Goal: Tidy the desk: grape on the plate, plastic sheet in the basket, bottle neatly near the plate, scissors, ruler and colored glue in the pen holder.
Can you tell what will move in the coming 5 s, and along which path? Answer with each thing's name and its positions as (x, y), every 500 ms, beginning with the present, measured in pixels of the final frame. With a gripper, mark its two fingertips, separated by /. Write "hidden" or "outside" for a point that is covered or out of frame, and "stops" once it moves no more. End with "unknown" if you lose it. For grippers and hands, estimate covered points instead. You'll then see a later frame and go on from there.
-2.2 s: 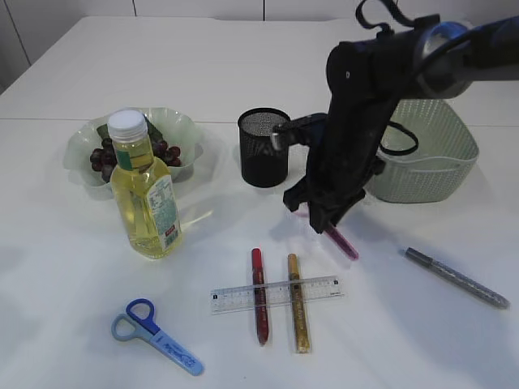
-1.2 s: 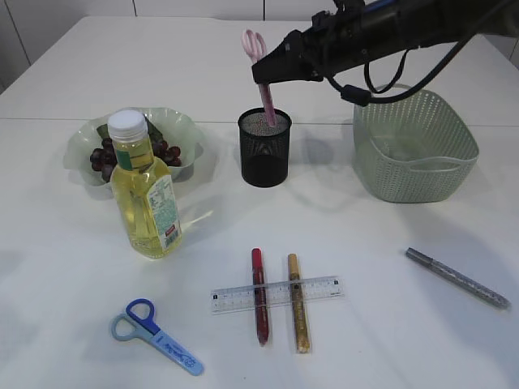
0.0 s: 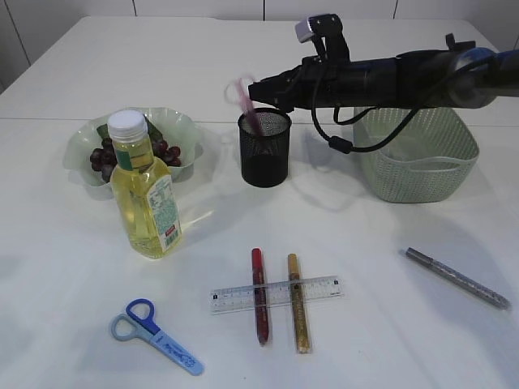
pink scissors: (255, 123) (267, 141) stops
robot's left gripper: outside outside outside outside outside/(11, 321) (44, 319)/(76, 290) (116, 351)/(145, 320) (144, 371)/(171, 337) (149, 378)/(175, 345) (161, 374)/(185, 341) (160, 376)/(184, 344)
robot's right gripper: (245, 92)/(256, 87) (249, 94)/(260, 89) (325, 69)/(343, 67) (385, 124)/(410, 121) (416, 199)/(442, 191) (414, 197)/(441, 189) (414, 197)/(441, 189) (411, 192)/(438, 185) stops

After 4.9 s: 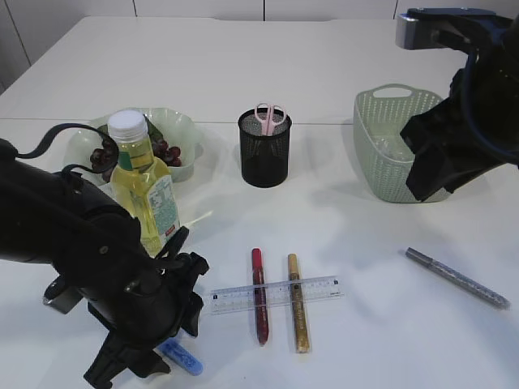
blue scissors: (157, 337) (153, 342) (147, 345) (147, 345) (142, 335) (140, 306) (137, 276) (134, 250) (152, 220) (174, 182) (215, 131)
robot's left gripper: (165, 371)/(189, 340) (150, 375)/(171, 351) (151, 371)/(162, 359) (151, 370)/(162, 359) (147, 356)/(158, 345) (147, 321)/(158, 310) (140, 293)/(153, 283) (130, 267)/(144, 260) (146, 246)/(159, 243) (169, 203)/(181, 204) (214, 150)/(226, 151)
robot's right gripper: (412, 193)/(438, 185) (412, 193)/(438, 185) (412, 193)/(438, 185) (412, 193)/(438, 185) (412, 193)/(438, 185) (412, 193)/(438, 185) (412, 193)/(438, 185) (412, 193)/(438, 185) (412, 193)/(438, 184) (410, 192)/(436, 184) (335, 163)/(357, 160)

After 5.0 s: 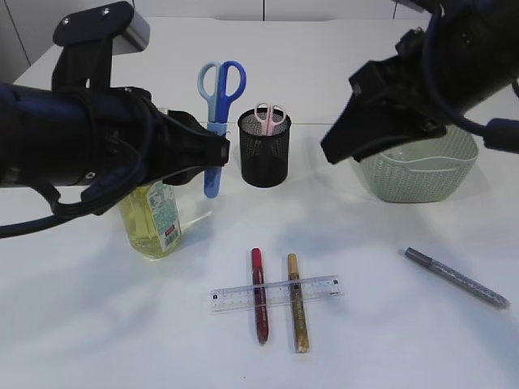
blue scissors: (218, 126) (223, 124) (230, 114) (230, 114) (230, 115) (230, 116) (234, 108) (270, 91) (276, 80) (268, 82) (263, 94)
robot's left gripper: (215, 151)/(227, 152) (221, 149)/(233, 149) (228, 139)/(240, 140) (228, 139)/(240, 140) (228, 139)/(240, 140) (228, 139)/(241, 140) (191, 150)/(240, 154) (98, 186)/(142, 195) (39, 223)/(84, 240) (10, 243)/(54, 265) (9, 246)/(51, 267)
robot's right gripper: (325, 156)/(347, 154) (255, 44)/(279, 53) (210, 42)/(242, 57) (197, 63)/(230, 74) (204, 71)/(218, 76) (212, 74)/(216, 75) (216, 68)/(220, 69) (262, 56)/(266, 57) (266, 41)/(269, 42) (255, 50)/(258, 50) (250, 70)/(253, 70)

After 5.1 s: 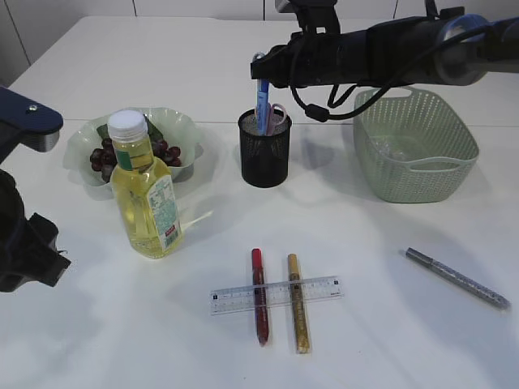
blue scissors: (262, 96) (266, 142) (266, 142) (265, 142) hidden hidden hidden hidden hidden hidden hidden
robot's left gripper: (8, 244)/(49, 265) outside/(23, 266) outside outside outside/(5, 222) outside/(7, 222) outside/(3, 221) outside/(1, 220) outside/(3, 217) outside/(5, 221) outside/(9, 227)
robot's right gripper: (250, 70)/(254, 69) (236, 62)/(259, 59) (261, 79)/(286, 77) (297, 143)/(323, 133) (251, 185)/(268, 161) (219, 233)/(225, 203) (225, 283)/(227, 250) (231, 301)/(233, 268) (234, 314)/(238, 279) (233, 319)/(238, 284) (230, 319)/(235, 283)

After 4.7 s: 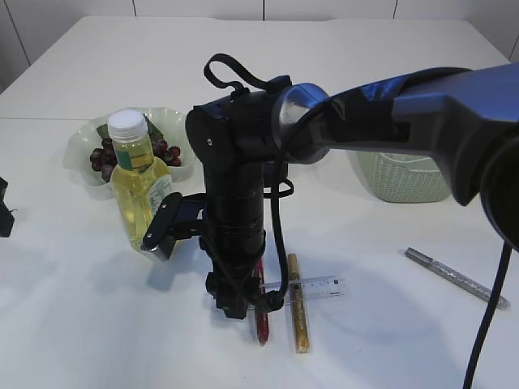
clear plastic ruler: (279, 294) (279, 294) (280, 293) (285, 297) (286, 279) (285, 188) (294, 72) (277, 60) (273, 79) (268, 114) (259, 131)
robot's left gripper: outside/(8, 224) outside/(9, 227) outside/(9, 227) outside/(9, 227) outside/(7, 230) outside/(5, 234) outside outside stops
robot's right gripper: (231, 317)/(236, 281) (229, 319)/(234, 283) (230, 321)/(235, 285) (232, 313)/(235, 293) (230, 303)/(234, 283) (242, 165)/(251, 154) (262, 16)/(274, 13) (264, 4)/(278, 4) (255, 46)/(269, 44) (253, 71)/(271, 67) (252, 55)/(277, 52)

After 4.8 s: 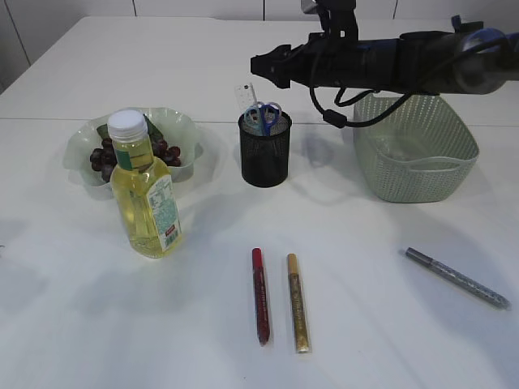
silver glitter glue pen: (457, 278) (457, 278) (457, 278) (457, 278) (457, 278) (457, 278) (457, 278) (457, 279) (454, 283) (446, 280) (378, 179)
robot's right gripper: (248, 66)/(272, 62) (292, 74)/(319, 71) (381, 128)/(411, 116) (431, 252)/(452, 229) (447, 244)/(461, 226) (438, 262)/(454, 241) (429, 278)/(445, 258) (426, 283)/(442, 263) (428, 283)/(438, 272) (424, 275)/(430, 269) (329, 156)/(336, 155)

